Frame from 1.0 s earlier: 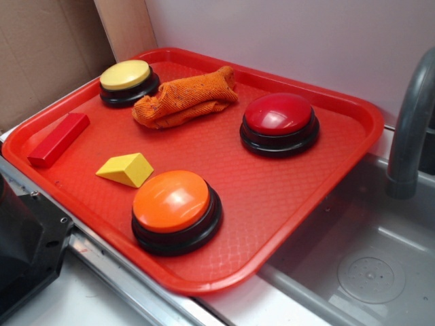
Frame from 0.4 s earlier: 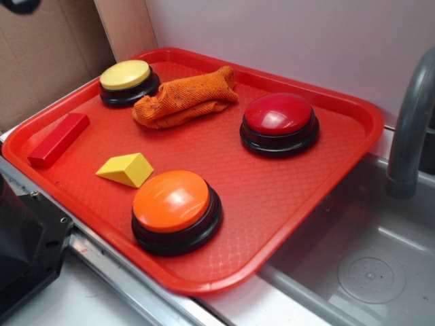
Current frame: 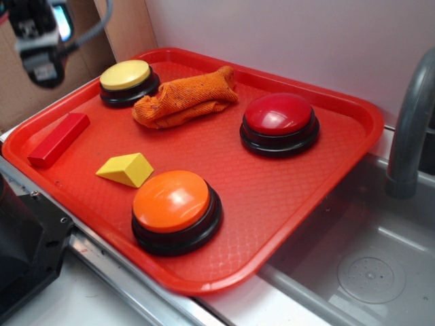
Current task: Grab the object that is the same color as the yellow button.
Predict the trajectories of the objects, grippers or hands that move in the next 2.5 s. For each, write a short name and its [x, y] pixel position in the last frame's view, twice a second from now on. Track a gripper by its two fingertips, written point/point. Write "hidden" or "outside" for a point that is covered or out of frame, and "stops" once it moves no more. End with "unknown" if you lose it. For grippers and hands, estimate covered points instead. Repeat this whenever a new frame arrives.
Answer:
yellow wedge block: [127, 169] [127, 169] [127, 169] [127, 170] [116, 152] [84, 115]
robot's right gripper: [73, 45]/[68, 78] [122, 117]/[88, 152] [135, 150]/[100, 180] [140, 160]/[110, 194] [144, 163]/[123, 190] [107, 118]/[100, 146]

